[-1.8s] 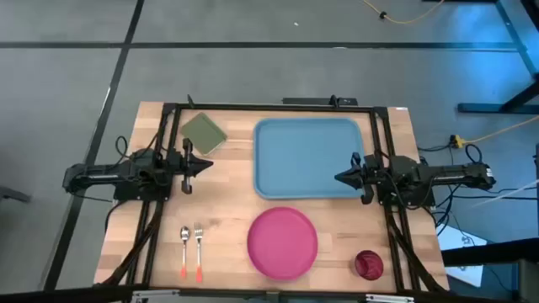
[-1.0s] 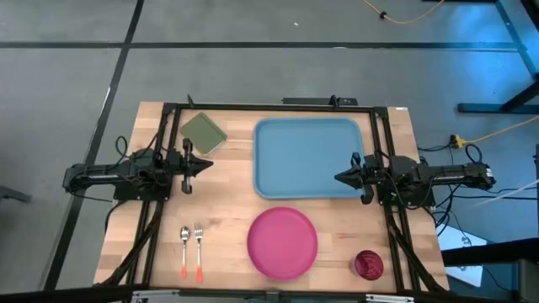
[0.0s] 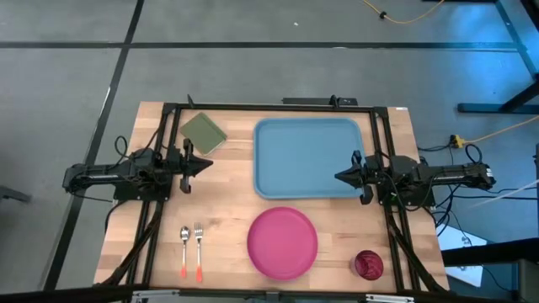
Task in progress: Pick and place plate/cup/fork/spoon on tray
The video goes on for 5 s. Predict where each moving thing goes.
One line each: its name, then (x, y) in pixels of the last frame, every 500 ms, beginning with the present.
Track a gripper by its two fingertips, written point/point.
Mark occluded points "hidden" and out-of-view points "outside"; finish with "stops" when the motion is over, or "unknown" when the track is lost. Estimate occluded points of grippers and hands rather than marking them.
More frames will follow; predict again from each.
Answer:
robot's right gripper: (335, 176)/(335, 176) (360, 177)/(360, 177) (355, 198)/(354, 197) (368, 208)/(368, 207) (364, 226)/(364, 225) (364, 221)/(364, 221) (362, 221)/(362, 218) (376, 235)/(376, 232) (373, 231)/(373, 229) (368, 227)/(368, 224) (376, 236)/(376, 233)

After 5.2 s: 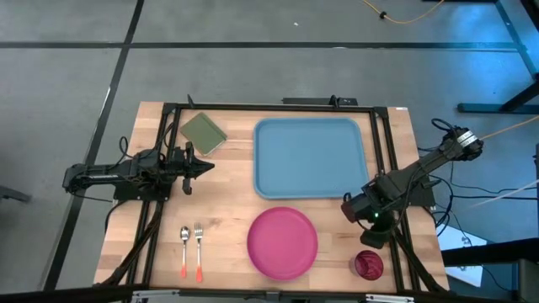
robot's right gripper: (386, 245)/(388, 242) (377, 252)/(379, 250) (371, 271)/(372, 268) (362, 253)/(364, 250) (382, 238)/(385, 237) (384, 236)/(387, 234) (381, 235)/(383, 233) (366, 241)/(369, 239) (370, 244)/(372, 242) (368, 250)/(373, 244) (371, 258)/(377, 251)

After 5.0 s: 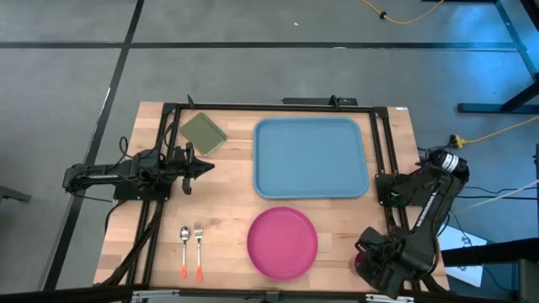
translucent magenta cup: (368, 265) hidden (361, 264) (347, 248) (327, 214) (323, 174) hidden (331, 136) (339, 136) (344, 134) (344, 134)
robot's right gripper: (371, 258)/(377, 251) (367, 258)/(373, 251) (367, 254)/(369, 252) (362, 243)/(362, 243) (337, 206)/(337, 206) (334, 161)/(334, 160) (331, 142)/(332, 142) (337, 131)/(337, 130) (345, 133)/(345, 133) (351, 133)/(352, 132) (349, 133)/(353, 132)

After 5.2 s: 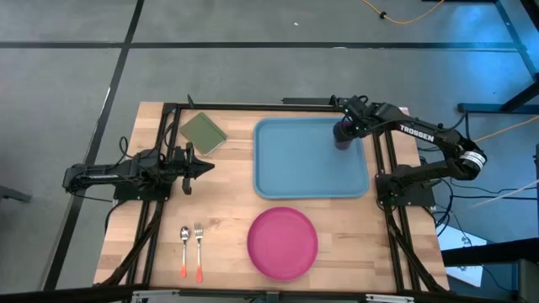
robot's right gripper: (350, 133)/(355, 132) (354, 125)/(359, 124) (334, 151)/(337, 149) (324, 182)/(326, 179) (322, 213)/(325, 211) (317, 222)/(320, 221) (311, 225)/(314, 224) (308, 221)/(310, 219) (297, 223)/(299, 221) (302, 215)/(305, 211) (303, 223)/(306, 220)

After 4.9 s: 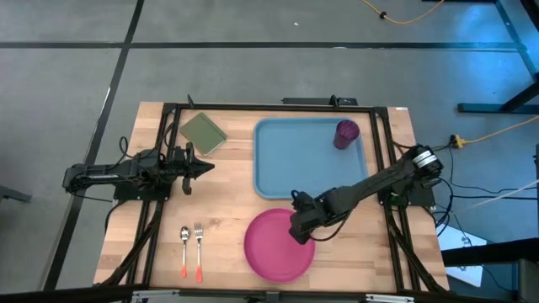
pink plate: (280, 245) (280, 245) (280, 245) (280, 244) (283, 247) (286, 235) (275, 185) (291, 157) (293, 163) stops
robot's right gripper: (303, 223)/(306, 220) (306, 220)/(309, 217) (304, 223)/(307, 220) (304, 229)/(307, 226) (304, 226)/(304, 226) (305, 209)/(305, 209) (298, 162)/(298, 162) (316, 142)/(317, 141) (320, 146)/(322, 144) (317, 145)/(320, 143) (298, 180)/(299, 178)

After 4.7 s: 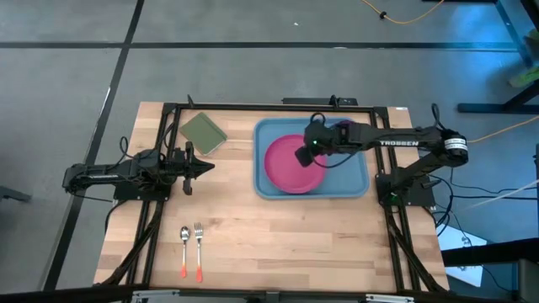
robot's left gripper: (215, 166)/(215, 166) (215, 166)/(215, 166) (215, 166)/(215, 166) (215, 166)/(215, 166) (215, 166)/(215, 166) (215, 166)/(215, 166) (214, 163)/(214, 163) (206, 151)/(206, 151) (220, 185)/(220, 185) (207, 198)/(207, 198) (195, 226)/(195, 226)
robot's right gripper: (305, 147)/(307, 145) (298, 191)/(299, 189) (303, 209)/(303, 205) (316, 208)/(315, 205) (333, 197)/(332, 194) (331, 186)/(331, 183) (331, 178)/(330, 176) stops

